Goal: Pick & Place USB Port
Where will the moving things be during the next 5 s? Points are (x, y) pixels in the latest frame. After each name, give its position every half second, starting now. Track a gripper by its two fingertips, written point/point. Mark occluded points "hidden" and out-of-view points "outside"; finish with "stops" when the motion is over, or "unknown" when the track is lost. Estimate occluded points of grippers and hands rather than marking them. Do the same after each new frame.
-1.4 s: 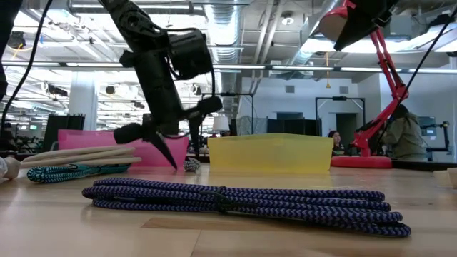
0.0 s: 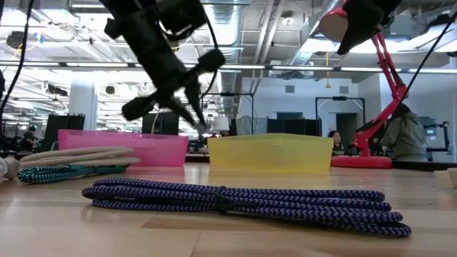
black-and-white braided cable: (201, 128) (219, 107) (238, 86) (249, 84) (248, 111) (246, 133) hidden hidden hidden hidden hidden
robot's left gripper: (202, 127)/(204, 126) (208, 67)/(210, 65) (227, 62)/(228, 60) (253, 87)/(254, 85) (247, 111)/(248, 110) (245, 132)/(247, 130) (242, 135)/(247, 130) (262, 111)/(266, 104) (259, 8)/(259, 8) outside outside
robot's right gripper: (338, 53)/(341, 52) (338, 56)/(341, 55) (335, 56)/(339, 56) (335, 56)/(339, 56) (335, 56)/(339, 56) (335, 56)/(339, 56) (335, 56)/(339, 55) (336, 56)/(339, 56) (336, 59)/(338, 59) (329, 55)/(329, 55) (323, 32)/(322, 37)

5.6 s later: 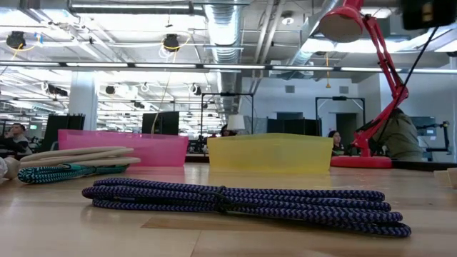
beige coiled cable: (451, 178) (451, 178) (451, 178) (451, 178) (451, 178) (448, 132) (421, 64) (362, 49) (306, 55) (273, 39) (258, 35)
robot's left gripper: outside outside outside outside outside outside outside outside (196, 14)/(196, 14) (204, 17)/(204, 17) (225, 23)/(225, 22)
robot's right gripper: (412, 3)/(412, 13) outside outside outside outside outside outside (361, 77)/(362, 77) (308, 68)/(308, 68) (270, 47)/(270, 47) (265, 43)/(265, 43)

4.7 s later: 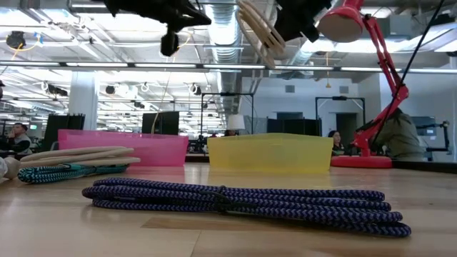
beige coiled cable: (260, 32) (257, 37) (254, 41) (243, 46) (243, 40) (241, 40) (208, 55) (139, 80) (116, 105) (112, 127) hidden
robot's left gripper: (211, 22)/(211, 22) (228, 23)/(229, 19) (229, 20)/(230, 3) (231, 16)/outside (231, 9)/(231, 7) (231, 7)/(231, 6) (211, 41)/(212, 40) (142, 59)/(142, 58) (131, 88)/(132, 88) (124, 117)/(125, 117) (114, 138)/(116, 138)
robot's right gripper: (266, 44)/(266, 44) (265, 44)/(266, 44) (266, 46)/(267, 46) (246, 62)/(246, 63) (245, 60)/(246, 60) (270, 31)/(273, 38) (315, 10)/(316, 20) (319, 29)/(322, 34) (307, 52)/(311, 56) (306, 57)/(309, 60) (306, 57)/(309, 60)

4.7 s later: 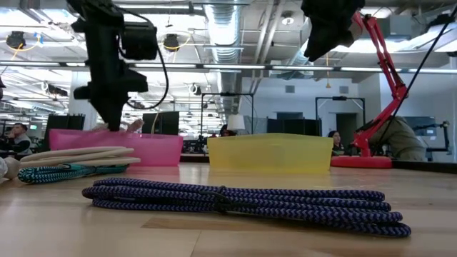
robot's left gripper: (114, 132)/(115, 132) (119, 138)/(122, 137) (130, 129)/(136, 127) (153, 75)/(158, 69) (153, 23)/(156, 13) outside outside outside stops
robot's right gripper: (306, 57)/(309, 60) (306, 57)/(309, 60) (306, 57)/(309, 60) (306, 57)/(309, 60) (305, 57)/(308, 60) (309, 45)/(312, 50) outside/(323, 11) outside/(318, 11) outside/(300, 3) outside outside

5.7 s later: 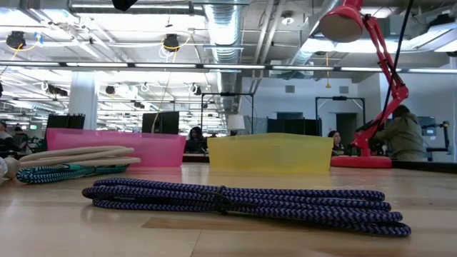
purple braided cable: (247, 205) (247, 205) (247, 205) (247, 205) (248, 205) (252, 209) hidden hidden hidden (252, 36) (261, 69)
robot's right gripper: outside (361, 35)/(363, 56) (349, 106)/(353, 118) (325, 147)/(333, 152) (318, 161)/(327, 167) (338, 225)/(342, 224) (335, 97)/(334, 98) (296, 18)/(296, 18) (266, 0)/(266, 0) (265, 40)/(265, 40) (278, 68)/(278, 68)

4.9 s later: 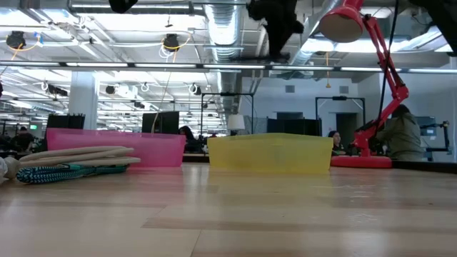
purple braided cable: (260, 59) (264, 109) hidden hidden hidden hidden hidden hidden hidden hidden hidden
robot's left gripper: outside outside outside outside outside outside outside outside (130, 9)/(130, 9) (141, 10)/(141, 8) (108, 83)/(114, 72)
robot's right gripper: (272, 58)/(272, 58) (279, 108)/(279, 108) (286, 133)/(286, 133) (291, 147)/(291, 147) (291, 145)/(293, 145) (257, 66)/(258, 68) outside outside outside stops

